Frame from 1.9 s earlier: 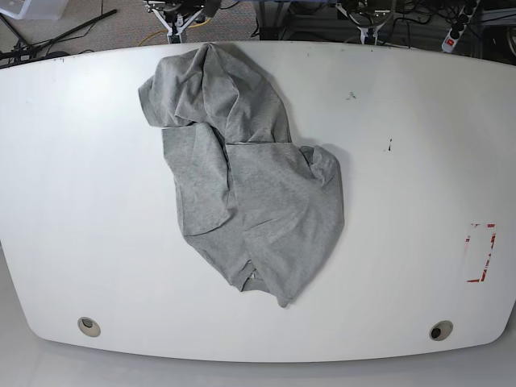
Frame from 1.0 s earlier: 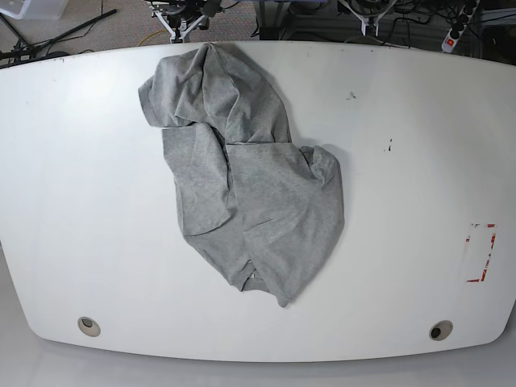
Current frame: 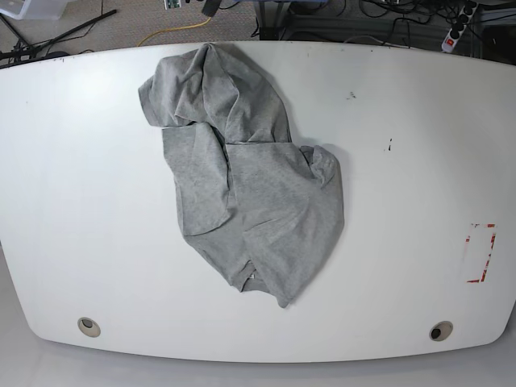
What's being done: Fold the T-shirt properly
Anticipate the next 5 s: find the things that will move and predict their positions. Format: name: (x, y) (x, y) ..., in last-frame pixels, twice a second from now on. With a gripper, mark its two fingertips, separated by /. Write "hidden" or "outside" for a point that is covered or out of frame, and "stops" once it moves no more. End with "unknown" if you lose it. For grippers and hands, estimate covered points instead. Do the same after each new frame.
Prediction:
robot's left gripper: outside (409, 6)/(383, 0) (439, 22)/(410, 20) (448, 40)/(418, 40) (447, 40)/(417, 40) (448, 53)/(417, 54) (463, 80)/(432, 82) (464, 87)/(433, 90) (462, 87)/(431, 89) stops
robot's right gripper: outside/(184, 0) outside (161, 11)/(149, 11) (138, 69)/(126, 71) (143, 134)/(131, 136) (160, 209)/(133, 214) (193, 252)/(168, 257) (200, 263)/(178, 264) (195, 248)/(173, 250) (230, 244)/(208, 246) (224, 249)/(223, 249)

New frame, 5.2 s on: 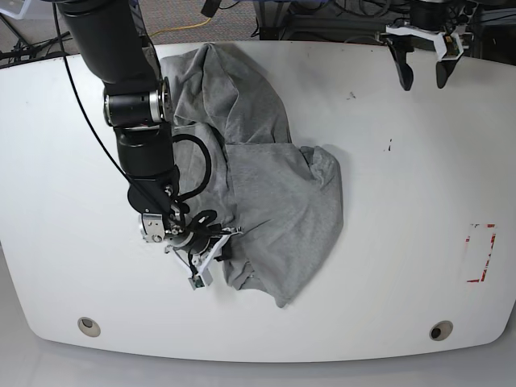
grey T-shirt: (248, 173) (221, 198) (224, 243) (225, 254) (225, 256) (228, 257) (233, 254) (253, 261) (307, 291) (314, 292) (290, 266)
robot's left gripper: (443, 83)/(413, 85) (400, 104)/(370, 102) (342, 140)/(312, 131) (288, 148)/(261, 136) (255, 146)/(230, 137) (244, 153)/(225, 147) (262, 155)/(261, 155) (354, 199)/(353, 199) (462, 258)/(461, 259) (488, 291)/(487, 291) (464, 242)/(463, 241)
robot's right gripper: (223, 254)/(222, 254) (212, 347)/(211, 347) outside outside outside outside outside outside outside outside (99, 349)/(97, 349)

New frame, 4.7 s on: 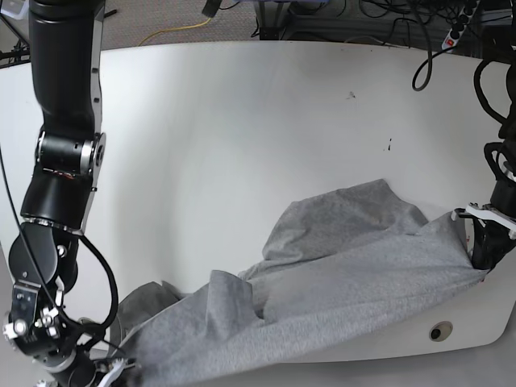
grey T-shirt: (310, 290) (276, 249) (249, 210) (252, 185) (244, 195) (287, 224) (318, 290) (316, 320) (310, 326) (297, 268) (279, 209)
robot's left gripper: (483, 279)/(482, 280) (454, 217)/(453, 217) (433, 142)/(432, 142) (421, 102)/(420, 102) (430, 163)/(429, 163) (448, 251)/(447, 251) (486, 337)/(485, 337) outside outside (497, 284)/(496, 284) (472, 176)/(471, 176)
robot's right gripper: outside (95, 315)/(93, 315) (95, 211)/(94, 211) (104, 150)/(103, 150) (96, 181)/(95, 181) (96, 259)/(95, 259) (83, 357)/(82, 357) outside outside (81, 289)/(80, 289) (92, 195)/(91, 195)

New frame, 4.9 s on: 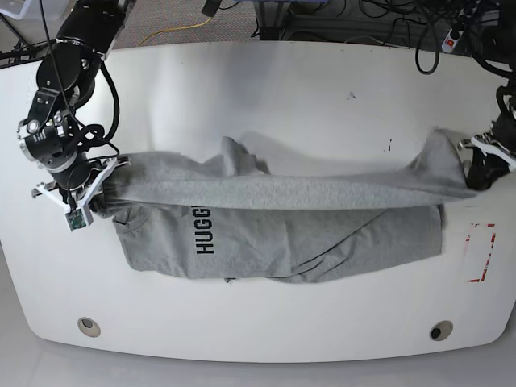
grey T-shirt: (279, 213) (281, 192) (283, 172) (284, 164) stops
robot's left gripper: (480, 197)/(479, 197) (454, 125)/(453, 125) (461, 92)/(457, 91) (479, 100)/(446, 96) outside/(484, 134) outside/(491, 139) outside/(499, 167) (507, 188)/(474, 201) (475, 199)/(444, 211) (453, 216)/(426, 225) (438, 217)/(437, 217)
robot's right gripper: (95, 207)/(93, 207) (100, 148)/(99, 148) (104, 123)/(96, 124) (123, 137)/(89, 141) (126, 196)/(101, 192) (134, 218)/(111, 211) (151, 218)/(144, 217) stops

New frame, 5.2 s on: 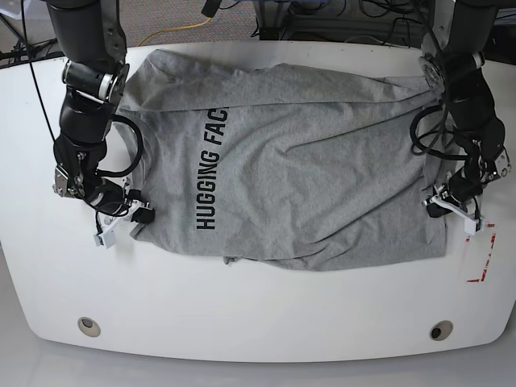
grey T-shirt: (284, 164) (285, 171) (289, 219) (294, 283) (294, 278) (288, 259) (267, 217) (265, 193) (268, 177) (271, 165) (271, 162)
robot's left gripper: (437, 214)/(437, 214) (449, 219)/(448, 219) (481, 269)/(480, 269) outside outside (482, 291)/(481, 291) (465, 210)/(464, 210) (460, 155)/(459, 155) (467, 138)/(466, 138) (479, 131)/(464, 125) (503, 141)/(474, 133)
robot's right gripper: (148, 217)/(147, 216) (133, 249)/(131, 249) (122, 319)/(121, 319) outside outside (78, 325)/(76, 325) (84, 236)/(82, 236) (94, 174)/(93, 174) (104, 135)/(103, 136) (110, 115)/(100, 119) (122, 115)/(92, 126)

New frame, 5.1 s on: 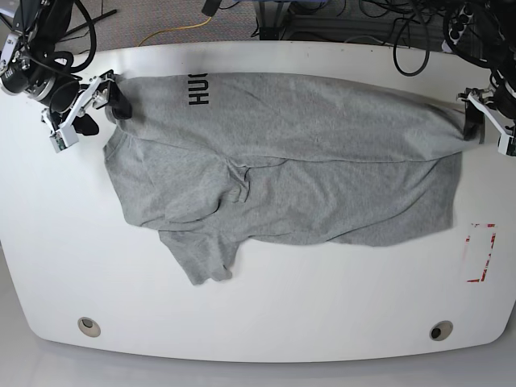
robot's left gripper: (497, 150)/(468, 143) (503, 140)/(477, 133) (466, 137)/(442, 129) (474, 127)/(451, 119) (474, 126)/(451, 117) (473, 117)/(450, 107) (476, 118)/(452, 109) (480, 126)/(456, 117) (501, 187)/(465, 186) (482, 215)/(453, 224) (463, 215)/(435, 223)
robot's right gripper: (125, 119)/(96, 130) (149, 114)/(122, 125) (161, 114)/(145, 119) (133, 102)/(120, 105) (93, 112)/(80, 114) (129, 198)/(107, 200) (136, 227)/(115, 226) (168, 226)/(149, 224) (160, 222)/(158, 222) stops

